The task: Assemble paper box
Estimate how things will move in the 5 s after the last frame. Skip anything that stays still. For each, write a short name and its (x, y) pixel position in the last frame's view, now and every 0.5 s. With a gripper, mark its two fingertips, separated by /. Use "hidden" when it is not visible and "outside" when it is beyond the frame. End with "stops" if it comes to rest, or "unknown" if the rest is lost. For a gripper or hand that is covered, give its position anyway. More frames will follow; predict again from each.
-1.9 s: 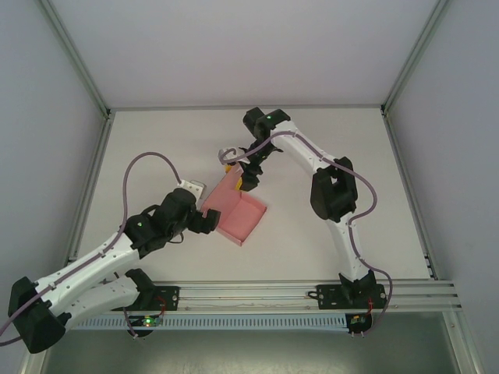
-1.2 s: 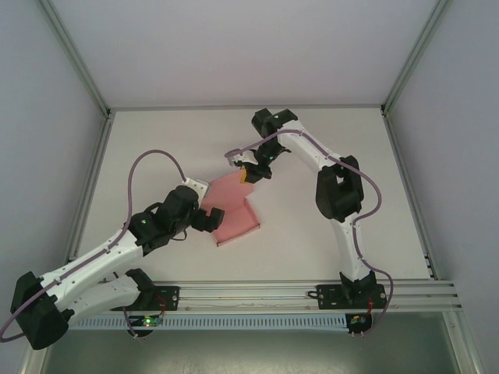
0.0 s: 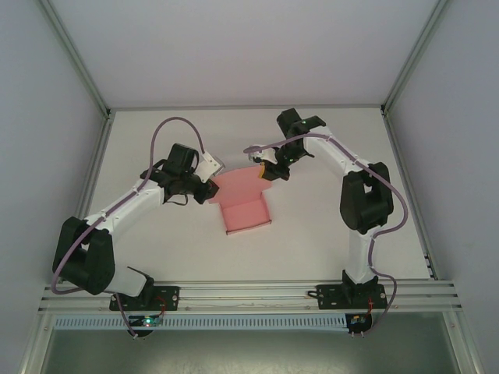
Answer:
pink paper box: (243, 199) (238, 185) (246, 180) (246, 183) (247, 183) (245, 180) (245, 173) (244, 177) (242, 183) (240, 188) (238, 194)
robot's left gripper: (216, 186)/(218, 187) (215, 169)/(216, 169) (223, 166)/(223, 166) (224, 168)/(225, 168) (225, 169)/(225, 169) (221, 168)/(222, 168) (221, 161)/(221, 161) (222, 162)/(222, 162) (225, 166)/(225, 166) (223, 174)/(225, 174) (216, 192)/(241, 195)
robot's right gripper: (260, 177)/(260, 176) (260, 169)/(260, 169) (264, 164)/(266, 162) (265, 171)/(268, 167) (270, 174)/(273, 171) (264, 172)/(264, 172) (258, 161)/(258, 161) (257, 166)/(258, 166) (262, 176)/(262, 176) (261, 182)/(261, 182) (258, 189)/(258, 189)

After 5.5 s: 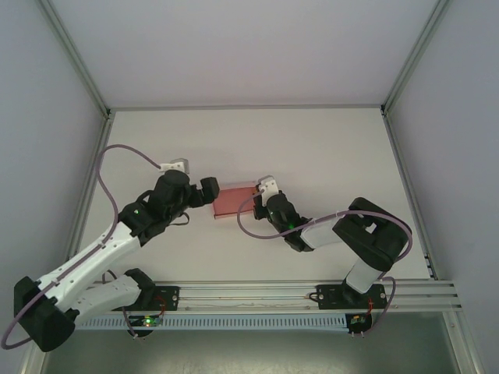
pink paper box: (236, 199) (235, 198) (234, 205) (235, 228) (235, 228) (232, 219) (233, 209) (241, 200) (249, 191) (248, 189) (247, 186)
robot's left gripper: (186, 187)/(213, 181) (196, 197)/(215, 183) (201, 202)/(213, 193) (200, 204)/(212, 195) (180, 197)/(203, 185) (176, 211)/(200, 201) (164, 192)/(190, 181) (185, 182)/(210, 179) (206, 170)/(225, 174) (221, 173)/(232, 178) (228, 174)/(228, 174)
robot's right gripper: (255, 192)/(255, 192) (256, 194)/(256, 194) (251, 199)/(254, 197) (247, 213)/(256, 205) (241, 211)/(250, 198) (234, 215)/(238, 206) (257, 199)/(258, 199) (266, 200)/(272, 200) (271, 177)/(299, 170) (269, 181)/(283, 170) (272, 179)/(272, 179)

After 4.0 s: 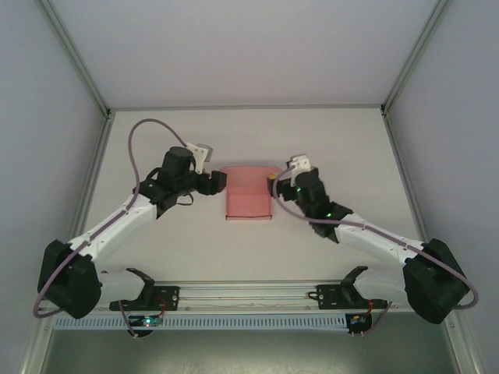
pink paper box: (249, 191) (248, 189) (247, 186) (245, 186) (241, 195) (238, 201) stops
robot's left gripper: (207, 170)/(225, 175) (221, 173)/(232, 178) (228, 174)/(228, 174) (226, 167)/(226, 167) (224, 180)/(224, 180) (206, 202)/(230, 206) (184, 196)/(210, 195) (196, 190)/(220, 185) (214, 190)/(225, 187) (218, 189)/(226, 187) (219, 189)/(224, 187)
robot's right gripper: (272, 176)/(299, 169) (269, 181)/(283, 170) (272, 180)/(272, 179) (264, 178)/(264, 178) (262, 195)/(262, 195) (260, 202)/(260, 202) (260, 205)/(260, 205) (259, 205)/(259, 205) (258, 207)/(259, 207) (254, 223)/(267, 212) (267, 218)/(292, 207)

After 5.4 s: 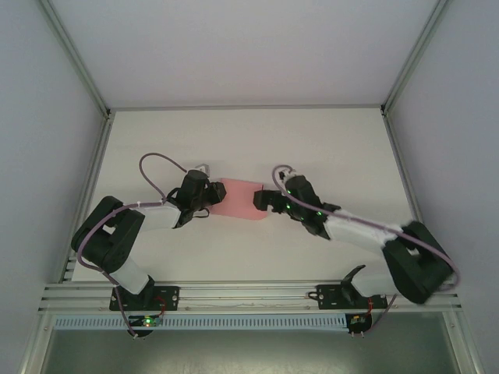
pink paper box: (239, 199) (237, 198) (235, 197) (234, 197) (235, 197) (247, 192) (262, 188) (261, 190) (262, 196) (257, 205) (252, 214)
robot's left gripper: (218, 189)/(223, 187) (218, 189)/(222, 188) (215, 189)/(217, 188) (215, 190)/(215, 189) (215, 190)/(216, 189) (225, 170)/(247, 179) (234, 184)/(247, 213) (236, 182)/(245, 209) (242, 189)/(245, 203) (242, 195)/(244, 209) (233, 212)/(235, 224)
robot's right gripper: (256, 195)/(279, 195) (251, 199)/(261, 199) (255, 196)/(270, 199) (249, 199)/(265, 205) (244, 194)/(251, 198) (257, 185)/(262, 189) (273, 185)/(276, 193) (272, 186)/(274, 196) (271, 192)/(274, 203) (287, 169)/(302, 178) (274, 196)/(288, 183)

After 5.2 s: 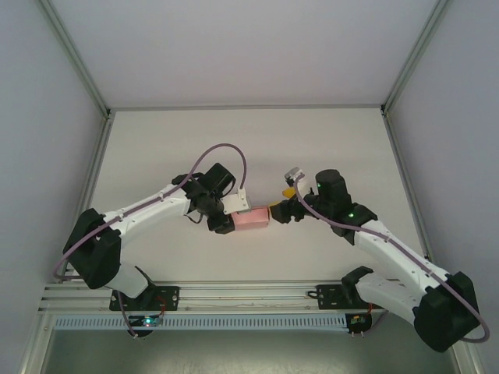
pink paper box: (249, 218) (248, 219) (246, 217) (244, 214) (244, 211) (244, 209) (246, 208) (246, 209) (246, 206) stops
robot's left gripper: (230, 215)/(233, 226) (229, 215)/(232, 225) (228, 214)/(231, 224) (228, 211)/(232, 220) (228, 209)/(233, 218) (229, 207)/(233, 216) (230, 206)/(234, 215) (232, 206)/(235, 215) (236, 193)/(244, 213) (225, 175)/(241, 197) (209, 184)/(227, 199)
robot's right gripper: (269, 206)/(282, 193) (265, 204)/(272, 196) (266, 204)/(267, 202) (262, 195)/(263, 195) (262, 193)/(262, 193) (263, 194)/(263, 194) (262, 190)/(262, 190) (268, 197)/(269, 197) (268, 196)/(269, 196) (272, 195)/(272, 195) (270, 193)/(271, 192)

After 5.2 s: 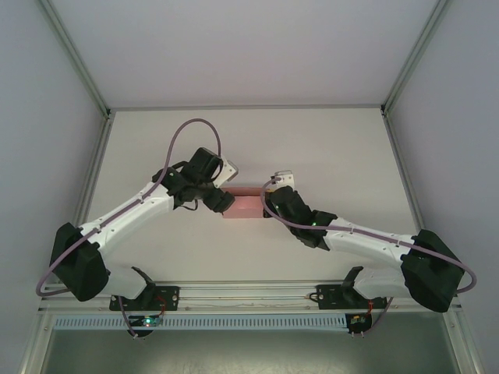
robot's left gripper: (212, 181)/(229, 197) (214, 187)/(228, 199) (216, 188)/(229, 198) (217, 190)/(230, 199) (216, 189)/(231, 199) (215, 185)/(232, 197) (211, 195)/(223, 202) (215, 197)/(216, 197) stops

